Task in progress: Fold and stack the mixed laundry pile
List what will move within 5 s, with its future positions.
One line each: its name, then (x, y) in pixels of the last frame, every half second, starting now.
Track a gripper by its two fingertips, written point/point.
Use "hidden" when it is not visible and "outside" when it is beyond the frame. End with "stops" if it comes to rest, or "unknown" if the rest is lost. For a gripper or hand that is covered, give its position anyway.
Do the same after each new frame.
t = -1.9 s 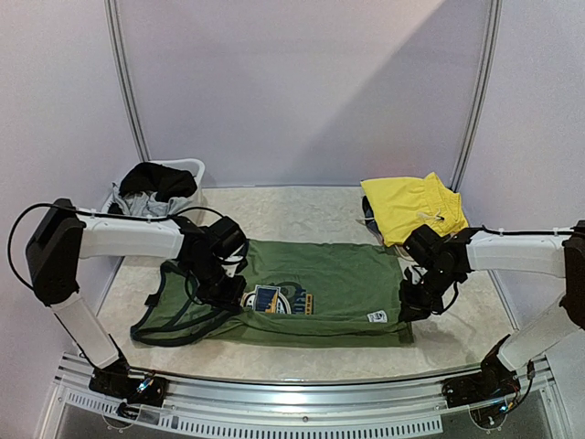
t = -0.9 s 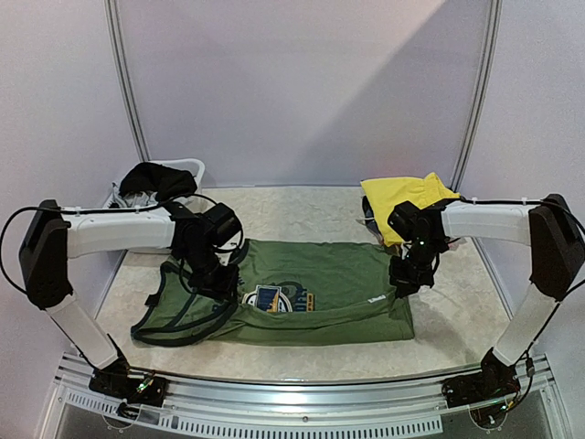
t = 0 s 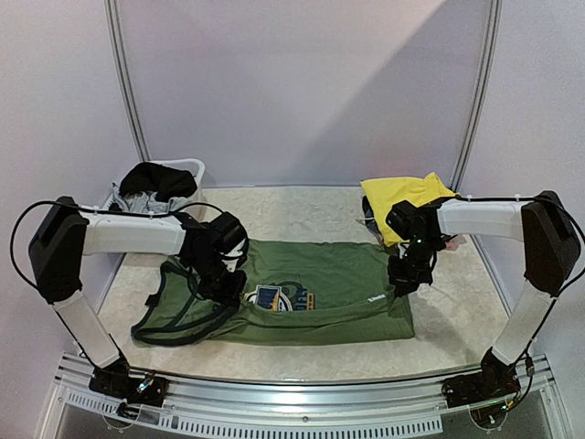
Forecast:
green tank top with navy trim: (283, 294) (284, 291) (284, 290) (284, 289) (284, 289) (284, 290) (290, 312) (293, 325) stops
robot's left gripper: (237, 305)/(238, 305) (233, 291)/(233, 291) (231, 291)/(231, 291) (224, 283)/(239, 283) (215, 289)/(234, 292) (229, 322)/(245, 326) (227, 353)/(242, 359) (224, 348)/(249, 358) (212, 324)/(235, 331) (220, 329)/(241, 333) (238, 333)/(238, 333)
robot's right gripper: (398, 294)/(398, 294) (402, 286)/(402, 286) (401, 276)/(410, 278) (400, 261)/(409, 264) (384, 301)/(389, 302) (392, 319)/(395, 319) (410, 344)/(413, 345) (425, 335)/(441, 340) (417, 321)/(433, 325) (408, 322)/(417, 324) (416, 327)/(417, 328)

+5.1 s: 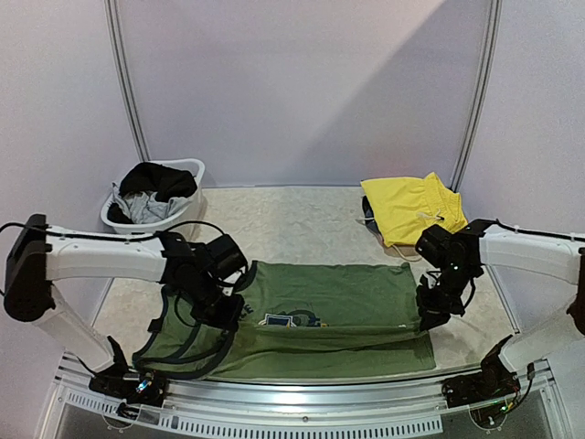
robot's left gripper: (235, 329)/(236, 329) (219, 350)/(220, 350) (217, 370)/(217, 371) (230, 358)/(231, 358) (229, 351)/(231, 351) (216, 330)/(240, 336) (228, 260)/(257, 266) (244, 255)/(261, 256) (248, 261)/(261, 261) (251, 266)/(259, 266) (258, 265)/(259, 265)
robot's right gripper: (422, 329)/(423, 329) (437, 342)/(437, 342) (441, 353)/(441, 353) (443, 347)/(443, 347) (443, 353)/(443, 353) (426, 328)/(443, 331) (413, 264)/(431, 268) (403, 246)/(419, 251) (398, 260)/(412, 263) (401, 264)/(407, 266) (406, 266)/(406, 266)

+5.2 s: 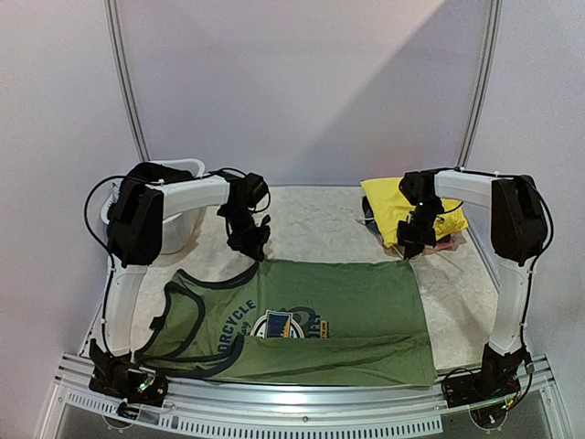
green tank top with navy trim: (295, 327) (295, 312) (295, 312) (295, 312) (295, 312) (295, 311) (295, 313) (294, 319) stops
robot's left gripper: (260, 259)/(261, 259) (257, 244)/(271, 244) (262, 245)/(272, 246) (261, 246)/(268, 247) (266, 251)/(267, 251) (266, 246)/(267, 246) (263, 249)/(264, 250) (264, 264)/(264, 264) (256, 282)/(266, 285) (235, 273)/(245, 274) (204, 311)/(214, 311)
robot's right gripper: (406, 258)/(406, 258) (408, 243)/(408, 243) (411, 248)/(412, 249) (415, 249)/(416, 249) (415, 249)/(415, 249) (413, 249)/(413, 249) (417, 254)/(417, 254) (420, 272)/(420, 272) (419, 285)/(428, 287) (411, 272)/(417, 274) (376, 270)/(381, 271)

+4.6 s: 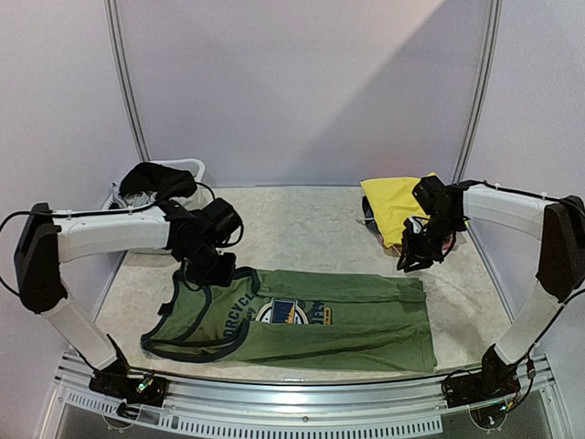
green tank top with navy trim: (292, 321) (292, 321) (301, 314) (306, 310) (306, 310) (306, 310) (306, 310) (307, 310) (306, 308) (303, 305) (301, 304)
robot's left gripper: (218, 283)/(229, 284) (207, 314)/(215, 314) (220, 293)/(228, 294) (180, 280)/(202, 279) (143, 318)/(161, 308) (151, 312)/(166, 298) (155, 312)/(165, 300) (163, 291)/(164, 291) (168, 285)/(168, 284) (168, 266)/(168, 266) (155, 257)/(166, 246)
robot's right gripper: (398, 268)/(404, 270) (378, 275)/(383, 276) (391, 288)/(396, 289) (396, 271)/(402, 272) (394, 249)/(407, 252) (398, 250)/(414, 254) (398, 252)/(415, 256) (400, 258)/(416, 262) stops

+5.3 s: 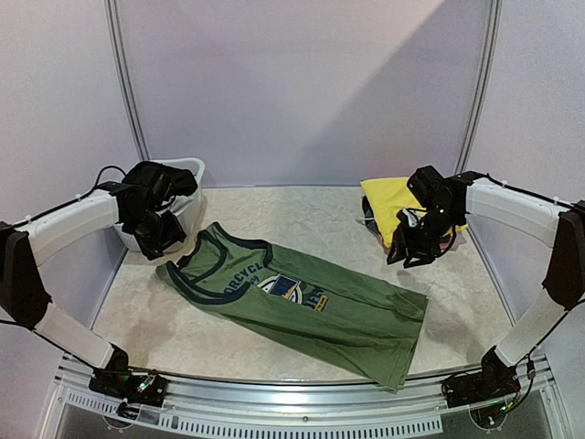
green tank top with navy trim: (301, 304) (306, 306) (314, 308) (325, 309) (321, 308) (321, 308) (321, 304) (326, 289) (331, 275) stops
robot's left gripper: (164, 253)/(182, 241) (196, 299)/(211, 297) (225, 288)/(238, 287) (259, 253)/(271, 254) (247, 243)/(268, 248) (207, 244)/(239, 251) (204, 293)/(237, 302) (214, 292)/(247, 300) (257, 309)/(283, 316) (282, 339)/(302, 344) (295, 358)/(307, 362)
robot's right gripper: (388, 262)/(404, 266) (374, 283)/(385, 283) (390, 306)/(400, 306) (378, 340)/(390, 339) (346, 315)/(362, 313) (314, 240)/(326, 240) (288, 253)/(296, 255) (307, 231)/(314, 235) (310, 219)/(318, 226) (318, 167)/(329, 175) (372, 232)/(388, 237)

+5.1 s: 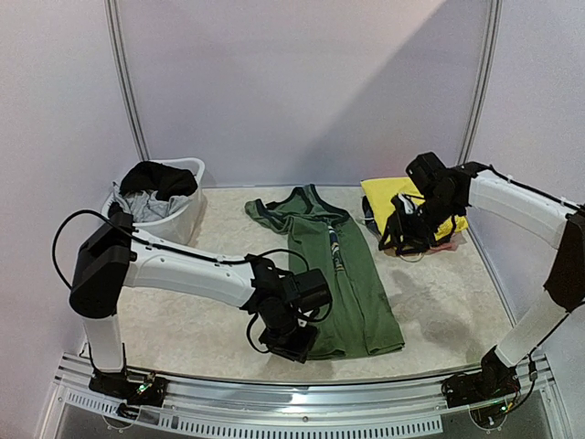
green tank top with navy trim: (331, 275) (331, 275) (331, 275) (331, 275) (321, 279) (308, 284) (299, 282) (293, 277) (289, 271) (289, 266) (289, 263)
robot's left gripper: (296, 359)/(305, 362) (284, 355)/(308, 362) (275, 347)/(294, 353) (287, 352)/(295, 354) (291, 354)/(292, 354) (256, 351)/(256, 351) (223, 360)/(223, 360) (217, 352)/(217, 352) (225, 314)/(225, 314) (236, 272)/(236, 271) (245, 262)/(246, 262)
robot's right gripper: (380, 248)/(396, 252) (399, 324)/(424, 329) (396, 328)/(416, 334) (394, 338)/(408, 342) (396, 345)/(397, 345) (377, 352)/(377, 352) (356, 350)/(356, 351) (346, 332)/(347, 332) (346, 308)/(346, 308) (344, 273)/(344, 273) (343, 256)/(343, 256)

